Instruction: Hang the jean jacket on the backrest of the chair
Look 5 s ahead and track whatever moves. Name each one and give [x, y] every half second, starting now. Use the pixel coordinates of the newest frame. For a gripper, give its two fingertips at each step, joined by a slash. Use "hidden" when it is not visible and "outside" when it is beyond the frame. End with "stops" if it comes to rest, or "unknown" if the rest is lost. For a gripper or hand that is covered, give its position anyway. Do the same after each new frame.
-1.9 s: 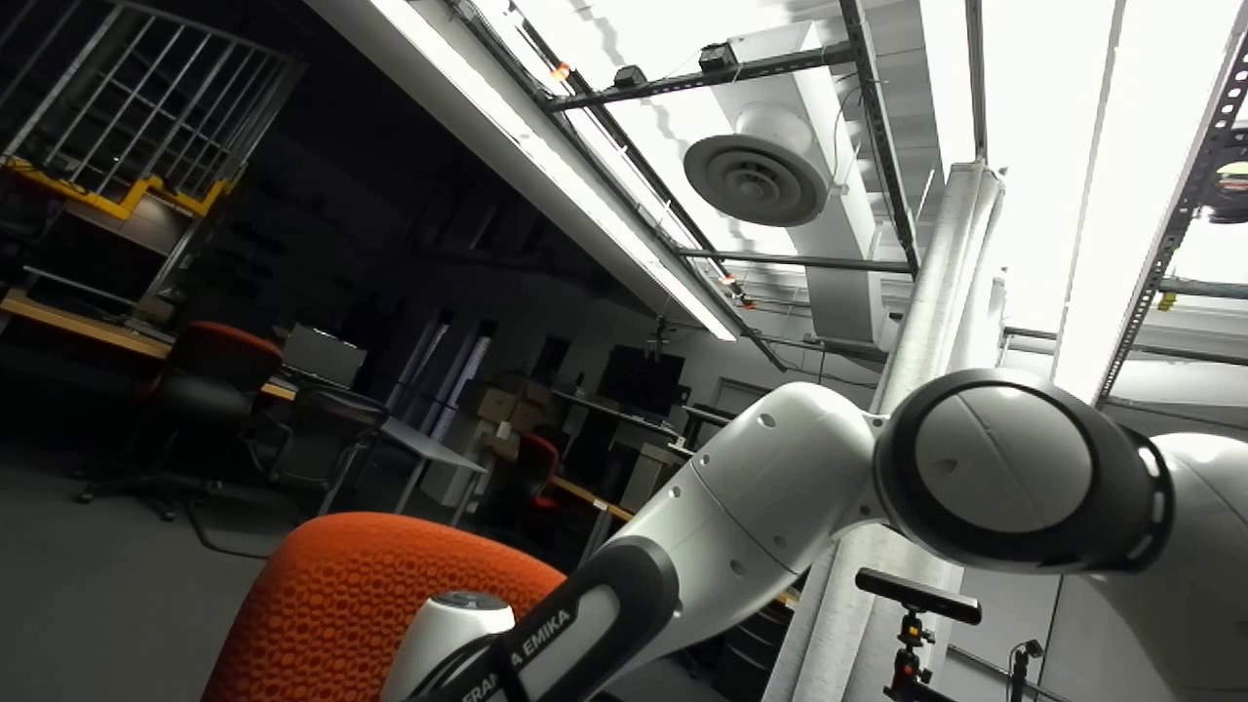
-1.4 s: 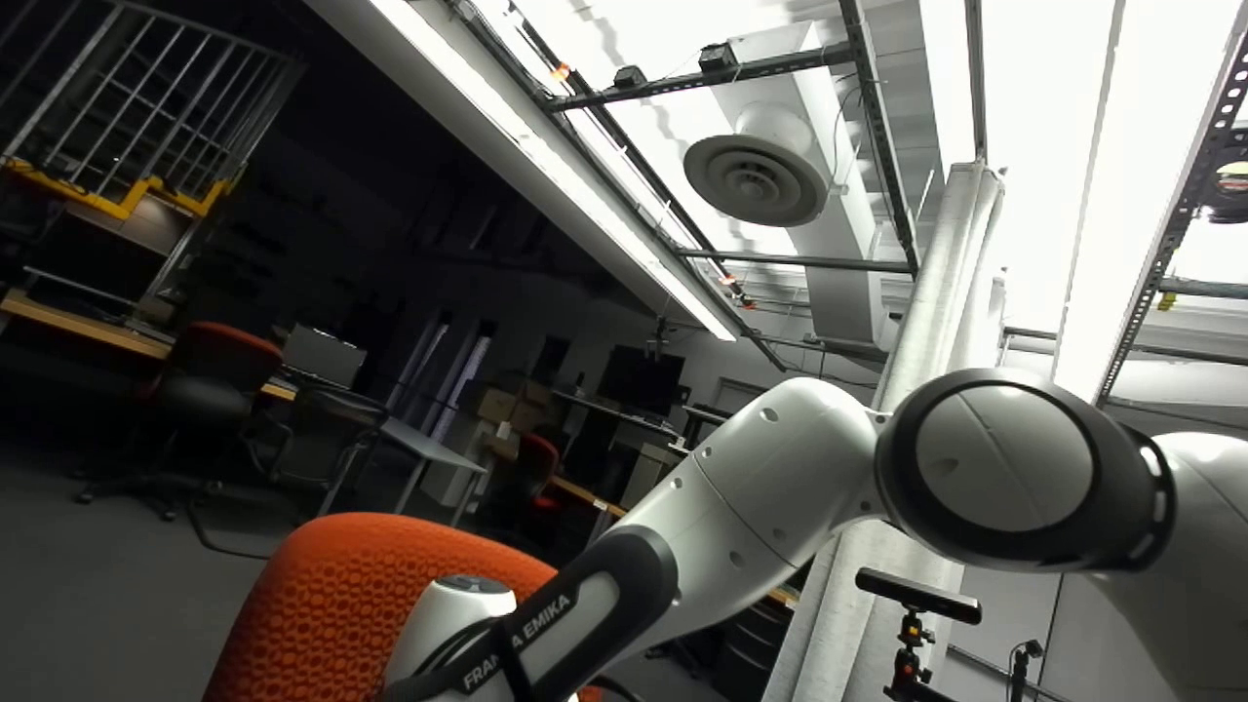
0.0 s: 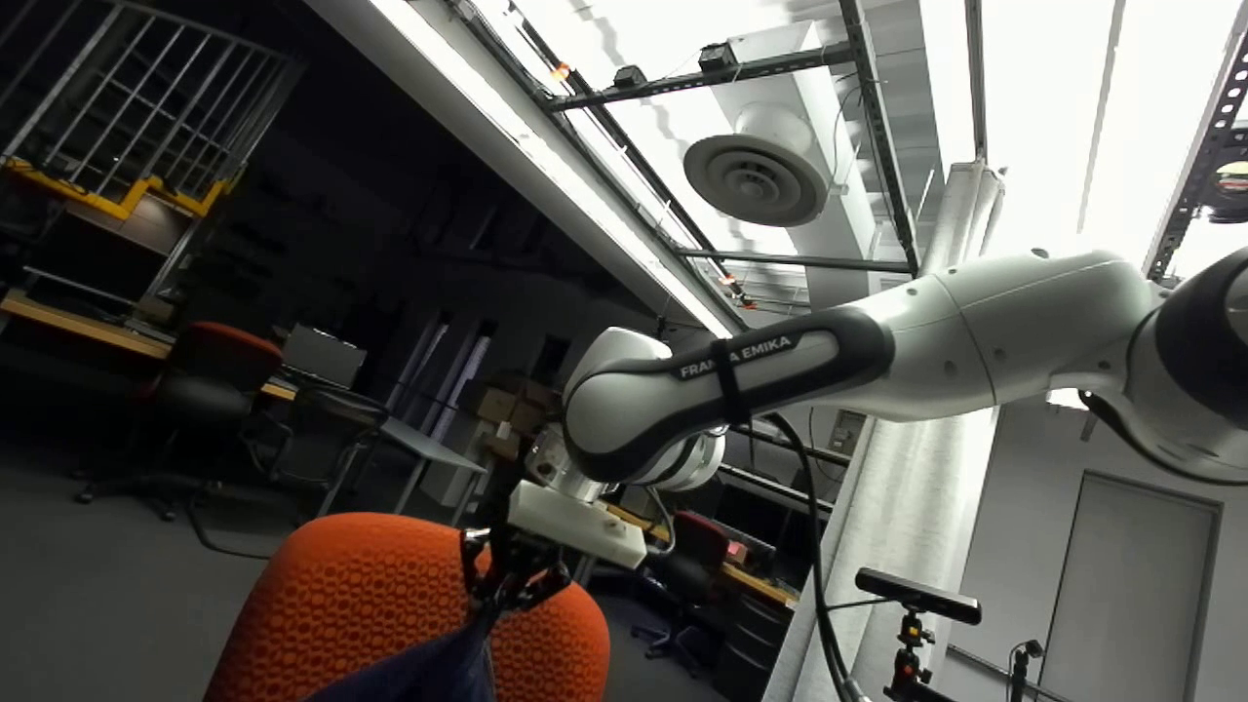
blue jean jacket: [429, 681] [434, 656] [434, 628] [439, 598] [461, 566] [476, 559] [474, 574] [472, 595] [475, 615] stops
gripper: [481, 631]/[474, 629] [508, 559]/[502, 556] [525, 481]/[519, 478] [544, 413]/[538, 410] [577, 346]/[571, 342] [601, 320]/[596, 316] [587, 364]/[582, 360] [568, 429]/[564, 426] [547, 502]/[543, 500] [541, 537]/[537, 535] [555, 545]/[525, 531]

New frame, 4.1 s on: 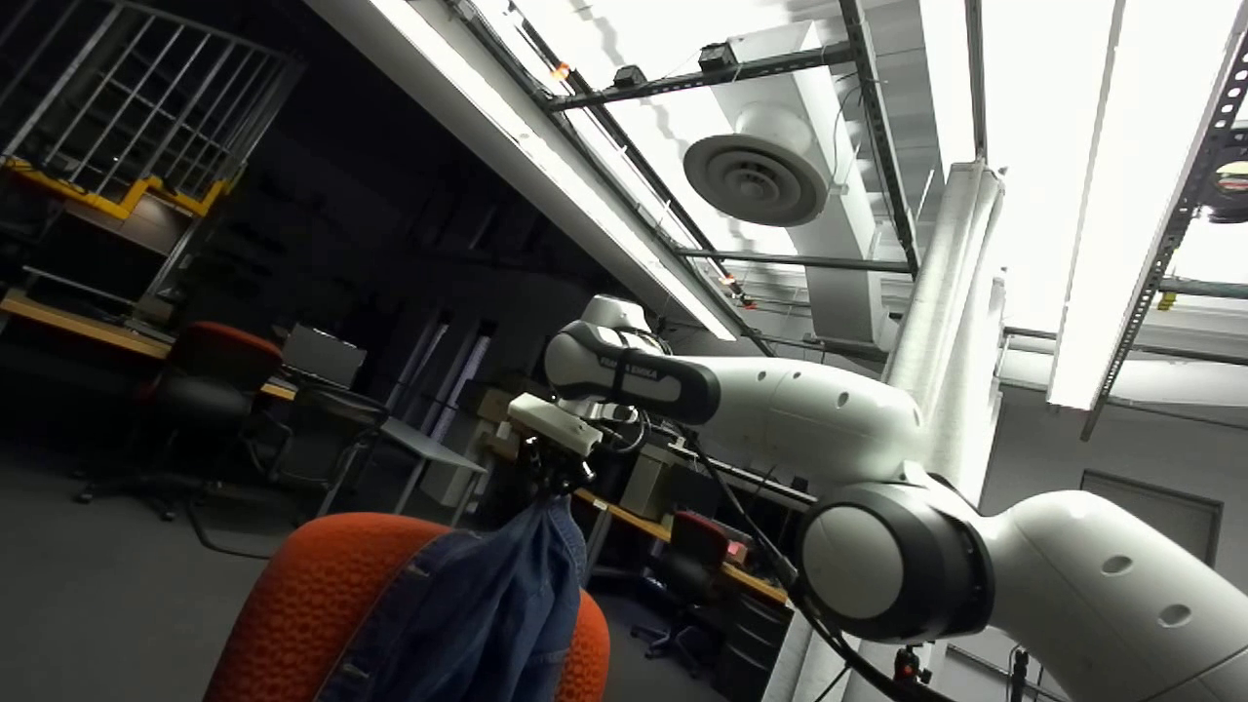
gripper: [545, 509]/[541, 507] [543, 540]/[536, 537] [557, 544]/[524, 528] [561, 505]/[516, 479] [585, 444]/[542, 415] [564, 458]/[519, 431] [563, 479]/[516, 456] [552, 499]/[503, 481] [551, 500]/[502, 483] [570, 479]/[525, 461] [663, 448]/[630, 431]

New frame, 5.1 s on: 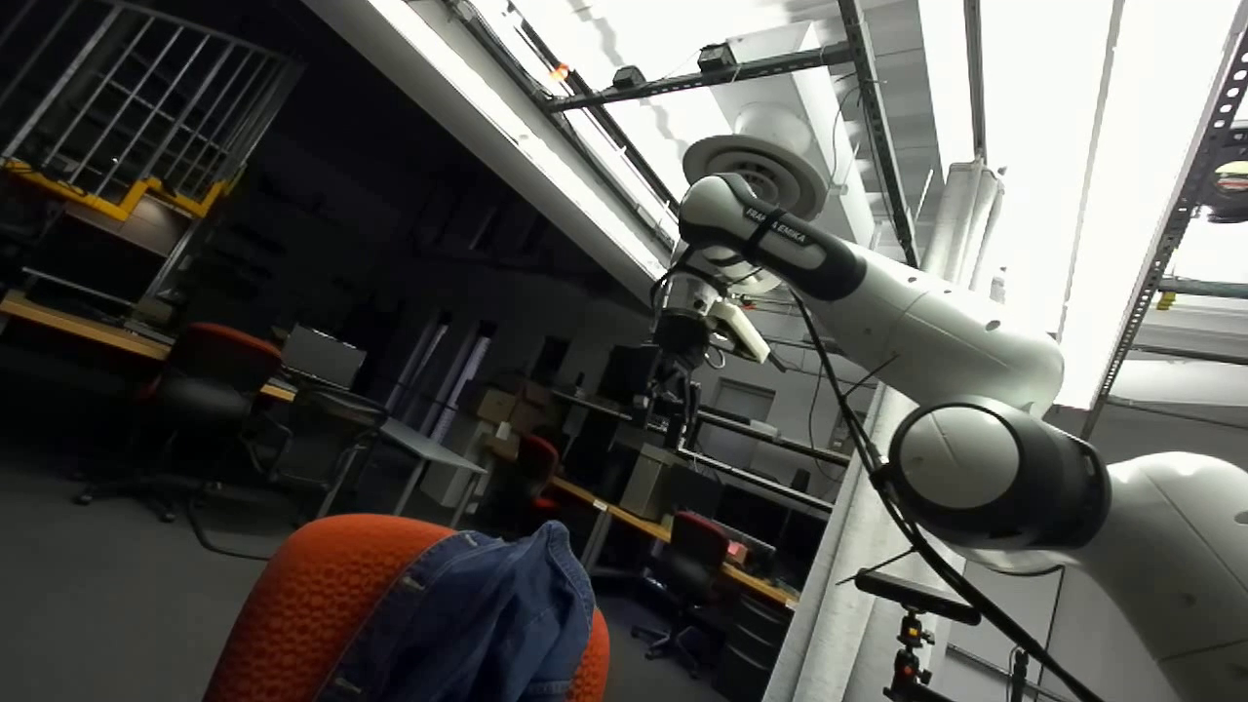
gripper: [672, 449]/[641, 431] [711, 460]/[688, 440] [708, 450]/[690, 431] [718, 470]/[703, 449] [730, 481]/[719, 455] [755, 505]/[754, 478] [714, 494]/[715, 487] [707, 495]/[707, 494] [689, 507]/[686, 505] [637, 604]/[620, 603] outside

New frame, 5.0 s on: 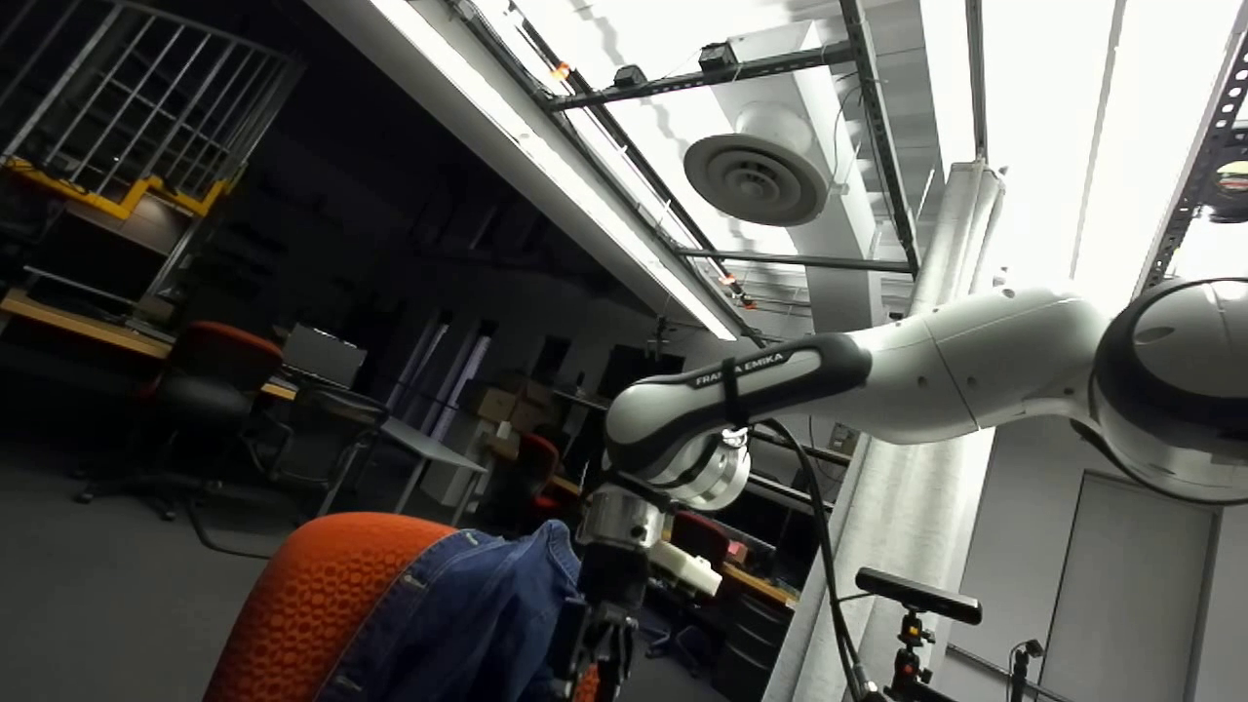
blue jean jacket: [478, 624] [478, 624] [478, 624] [478, 624] [478, 624] [478, 624] [479, 623] [480, 623] [482, 622] [487, 594] [493, 565]
gripper: outside outside outside outside outside outside [417, 687]/[382, 695] [411, 687]/[407, 688] [462, 628]/[459, 628] [526, 472]/[523, 471] [544, 413]/[542, 411]

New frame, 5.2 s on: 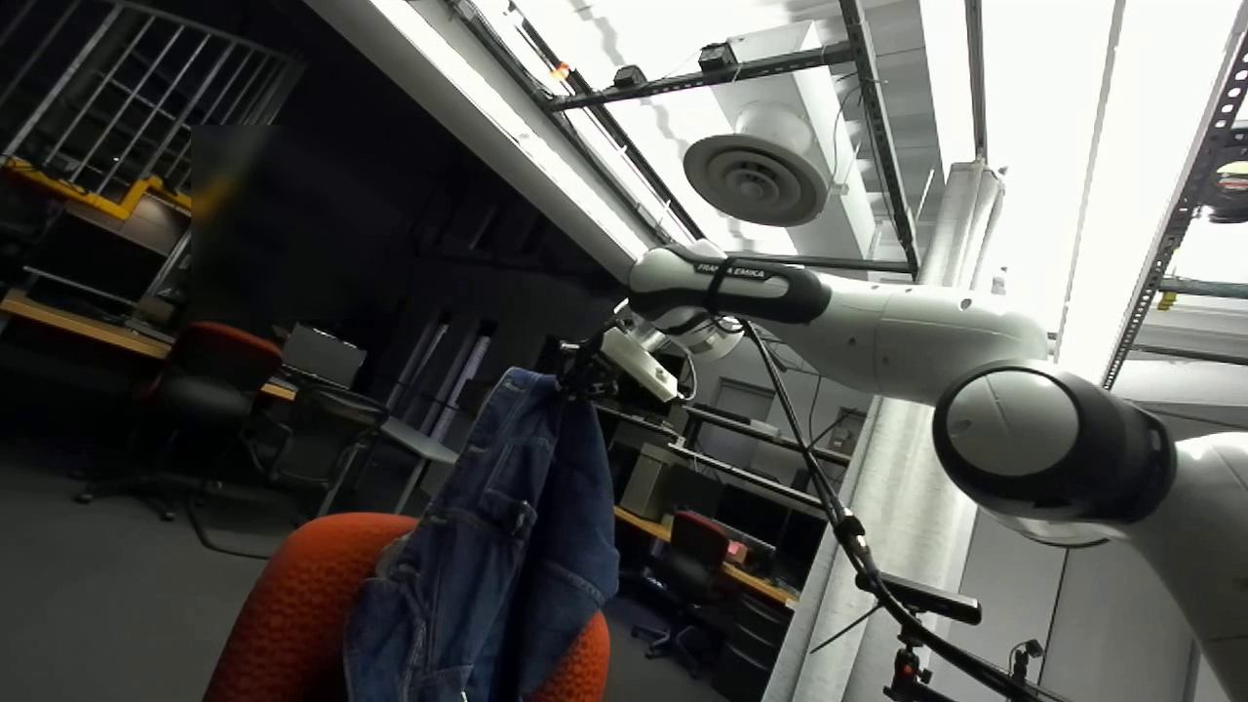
blue jean jacket: [495, 554] [514, 551] [530, 550] [527, 563] [523, 580] [515, 618] [511, 636] stops
gripper: [555, 404]/[553, 402] [588, 390]/[586, 388] [610, 401]/[608, 400] [616, 403]/[614, 402] [625, 403]/[613, 396] [597, 461]/[561, 442] [591, 474]/[549, 451] [596, 453]/[557, 431] [603, 453]/[566, 432] [600, 484]/[565, 465] [595, 492]/[561, 475]

